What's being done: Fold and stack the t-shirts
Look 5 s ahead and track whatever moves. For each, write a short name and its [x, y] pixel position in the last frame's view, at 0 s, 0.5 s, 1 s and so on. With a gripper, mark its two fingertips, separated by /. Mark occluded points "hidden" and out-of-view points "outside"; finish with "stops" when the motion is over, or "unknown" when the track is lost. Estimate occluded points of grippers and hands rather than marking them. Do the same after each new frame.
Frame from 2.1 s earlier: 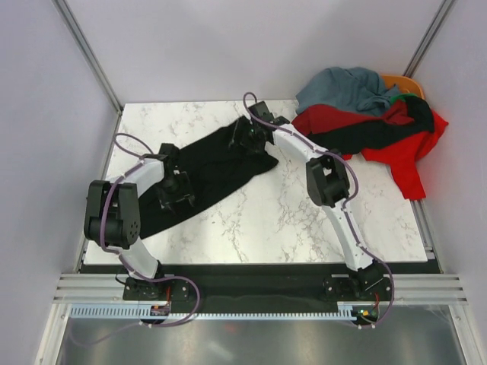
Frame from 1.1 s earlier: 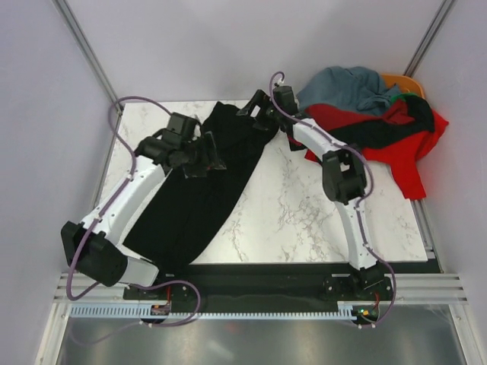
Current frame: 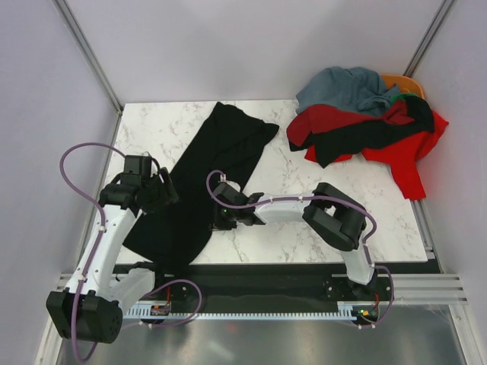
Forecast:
black t-shirt with blue star print: [201, 187] [224, 184] [239, 185] [239, 185] [239, 186] [240, 189] [239, 185] [237, 174] [238, 168] stops
robot's left gripper: [161, 206]/[179, 197] [173, 208]/[190, 200] [197, 235]/[214, 230] [206, 255]/[221, 248] [221, 259]/[224, 259] [220, 253]/[220, 253] [209, 254]/[209, 254] [212, 218]/[212, 218] [202, 188]/[202, 188] [203, 174]/[204, 174] [194, 139]/[207, 129]
robot's right gripper: [212, 227]/[213, 227] [272, 196]/[276, 197] [278, 209]/[297, 211] [276, 236]/[288, 238] [276, 244]/[276, 244] [277, 259]/[277, 259] [274, 259]/[274, 259] [273, 211]/[273, 211] [266, 181]/[266, 181] [262, 170]/[265, 170] [266, 138]/[284, 141]

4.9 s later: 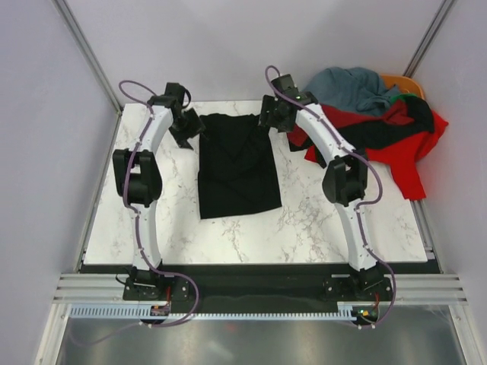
black t-shirt with blue star print: [237, 167] [237, 167] [237, 166] [237, 166] [237, 166] [237, 166] [237, 166] [239, 174] [241, 187] [243, 193] [246, 190]
robot's left gripper: [195, 148]/[208, 139] [189, 182]/[203, 175] [170, 207]/[186, 202] [170, 203]/[186, 197] [185, 211]/[201, 204] [194, 220]/[208, 213] [201, 216]/[209, 211] [206, 214]/[206, 214] [198, 222]/[198, 222] [197, 205]/[197, 205] [202, 182]/[202, 182]
robot's right gripper: [260, 128]/[277, 131] [248, 168]/[264, 169] [227, 177]/[241, 177] [243, 125]/[257, 129] [269, 187]/[286, 189] [271, 201]/[282, 202] [276, 204]/[276, 204] [276, 207]/[276, 207] [281, 223]/[281, 223] [291, 211]/[291, 211] [292, 180]/[292, 180]

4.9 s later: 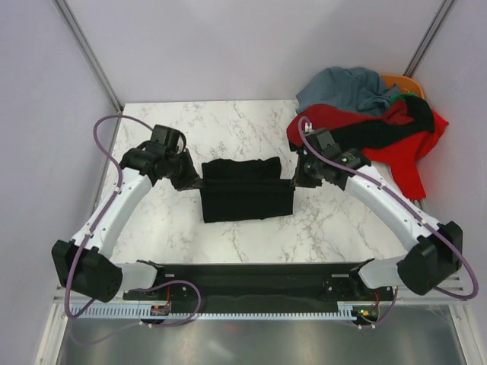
black t-shirt with blue star print: [246, 191] [244, 187] [243, 178] [243, 176] [247, 177] [247, 179] [246, 179] [247, 180] [222, 171] [181, 155] [169, 149]
robot's left gripper: [203, 185]/[203, 185] [202, 169]/[202, 169] [200, 158]/[208, 153] [186, 150]/[202, 142] [222, 204]/[237, 200] [216, 206]/[230, 202] [204, 173]/[222, 169] [249, 186]/[265, 184] [242, 189]/[257, 188] [183, 167]/[198, 165] [166, 152]/[183, 149]
robot's right gripper: [293, 183]/[293, 183] [285, 163]/[285, 163] [274, 150]/[283, 152] [272, 145]/[290, 148] [269, 193]/[281, 198] [284, 204]/[301, 207] [279, 204]/[301, 202] [290, 219]/[313, 220] [292, 220]/[315, 221] [290, 223]/[314, 223] [285, 222]/[308, 222]

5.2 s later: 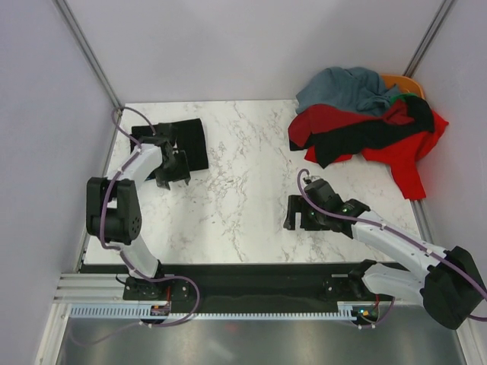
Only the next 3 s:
black t-shirt with blue star print: [169, 148] [167, 147] [159, 135] [149, 118] stops
robot's left gripper: [170, 187]/[187, 183] [173, 192]/[188, 187] [155, 167]/[169, 160] [134, 147]/[149, 139] [125, 132]/[141, 120] [161, 192]/[177, 182] [175, 200]/[189, 193]
robot's right gripper: [285, 225]/[307, 226] [286, 229]/[309, 229] [288, 234]/[310, 233] [286, 235]/[309, 234] [287, 231]/[309, 231] [284, 237]/[305, 238] [263, 250]/[284, 247]

